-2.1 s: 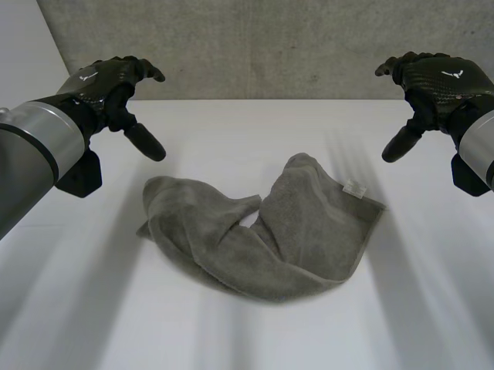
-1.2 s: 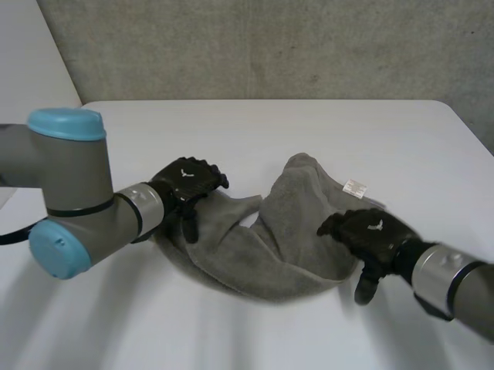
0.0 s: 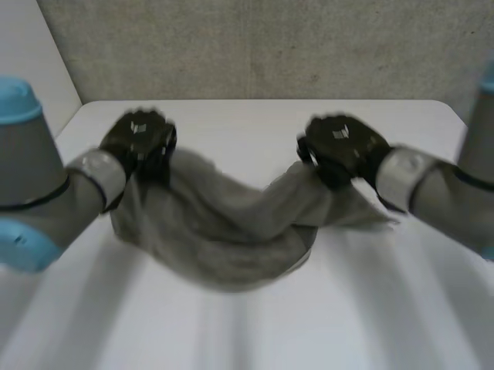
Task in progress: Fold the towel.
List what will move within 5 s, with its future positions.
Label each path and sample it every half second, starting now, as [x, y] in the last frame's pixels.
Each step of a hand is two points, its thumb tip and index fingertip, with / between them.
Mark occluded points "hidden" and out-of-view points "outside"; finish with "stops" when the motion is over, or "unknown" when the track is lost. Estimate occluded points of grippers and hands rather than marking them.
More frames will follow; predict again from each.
gray towel: [239, 214] [260, 136] [254, 220] [251, 225] [251, 225] [253, 222] [247, 221] [240, 221] [234, 214] [240, 204] [254, 196]
left hand: [161, 179]/[170, 158] [149, 122]/[159, 83] [161, 244]/[174, 172] [178, 236]/[205, 169] [197, 267]/[242, 221] [191, 241]/[205, 229] [169, 238]/[184, 222] [148, 235]/[164, 214] [124, 200]/[136, 178] [121, 187]/[129, 166] [133, 203]/[140, 183]
right hand: [324, 179]/[305, 160] [325, 113]/[301, 99] [316, 285]/[277, 236] [329, 299]/[285, 228] [325, 315]/[289, 246] [327, 313]/[293, 247] [331, 268]/[305, 221] [335, 224]/[316, 195] [349, 195]/[331, 176] [354, 200]/[334, 182] [349, 220]/[329, 202]

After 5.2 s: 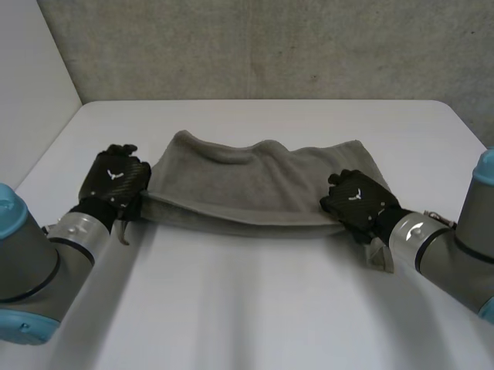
gray towel: [259, 192] [254, 191] [249, 191] [254, 194] [268, 210] [270, 213] [264, 202] [276, 196] [278, 215] [282, 207] [283, 212]
left hand: [137, 209]/[144, 190] [125, 204]/[131, 186] [114, 199]/[119, 182] [93, 171]/[101, 153] [107, 178]/[116, 159] [126, 196]/[135, 178] [132, 199]/[140, 182] [122, 185]/[131, 173] [147, 198]/[157, 185] [144, 189]/[156, 174] [127, 213]/[135, 196]
right hand: [347, 227]/[326, 210] [363, 217]/[346, 200] [379, 207]/[366, 191] [426, 144]/[415, 128] [436, 135]/[426, 121] [428, 160]/[417, 147] [432, 167]/[422, 155] [473, 133]/[464, 122] [408, 167]/[397, 158] [421, 147]/[412, 138] [435, 163]/[426, 151]

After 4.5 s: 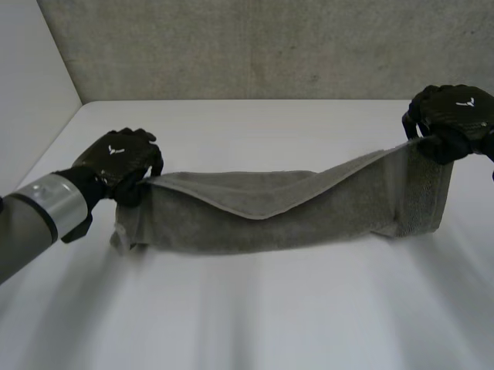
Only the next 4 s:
gray towel: [282, 207] [283, 212] [284, 217] [282, 210] [274, 141] [266, 133] [272, 167] [276, 197] [274, 201]
left hand: [144, 189]/[156, 174] [127, 213]/[135, 196] [110, 237]/[115, 217] [93, 233]/[100, 209] [96, 106]/[104, 84] [96, 130]/[102, 110] [99, 160]/[105, 144] [111, 182]/[117, 167] [124, 185]/[133, 169]
right hand: [421, 147]/[412, 138] [435, 163]/[426, 151] [449, 178]/[441, 165] [460, 163]/[452, 150] [441, 62]/[431, 43] [423, 107]/[415, 93] [441, 135]/[432, 124] [436, 153]/[426, 143] [405, 157]/[395, 146]

